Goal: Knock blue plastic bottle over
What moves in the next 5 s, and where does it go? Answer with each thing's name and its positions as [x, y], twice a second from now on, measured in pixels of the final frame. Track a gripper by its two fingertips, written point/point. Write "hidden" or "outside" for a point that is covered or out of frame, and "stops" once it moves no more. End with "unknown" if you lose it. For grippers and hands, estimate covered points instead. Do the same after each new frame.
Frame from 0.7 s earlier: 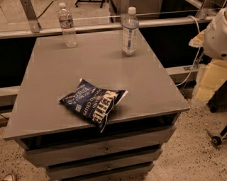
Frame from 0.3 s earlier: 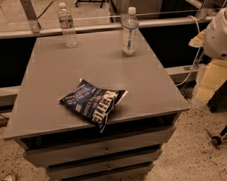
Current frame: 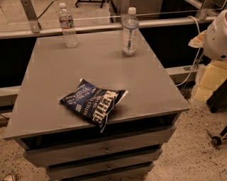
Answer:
blue-labeled plastic bottle: [130, 34] [130, 34] [130, 34] [130, 34] [130, 34] [130, 34] [130, 34] [130, 33] [127, 35] [124, 41] [121, 52]
robot gripper with yellow fingers: [197, 104]/[189, 44] [180, 89]/[181, 36] [164, 74]/[172, 29] [150, 60]/[163, 21] [135, 46]/[154, 13] [126, 44]/[146, 18] [124, 40]/[135, 25] [125, 36]/[128, 30] [123, 39]/[125, 33] [120, 47]/[121, 39] [118, 58]/[117, 49]

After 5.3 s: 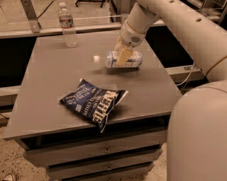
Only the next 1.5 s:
blue-labeled plastic bottle: [120, 59] [118, 64] [117, 66] [117, 66]
robot gripper with yellow fingers: [117, 65]/[115, 55] [116, 69]/[112, 58] [122, 68]/[113, 45] [129, 66]/[116, 32]

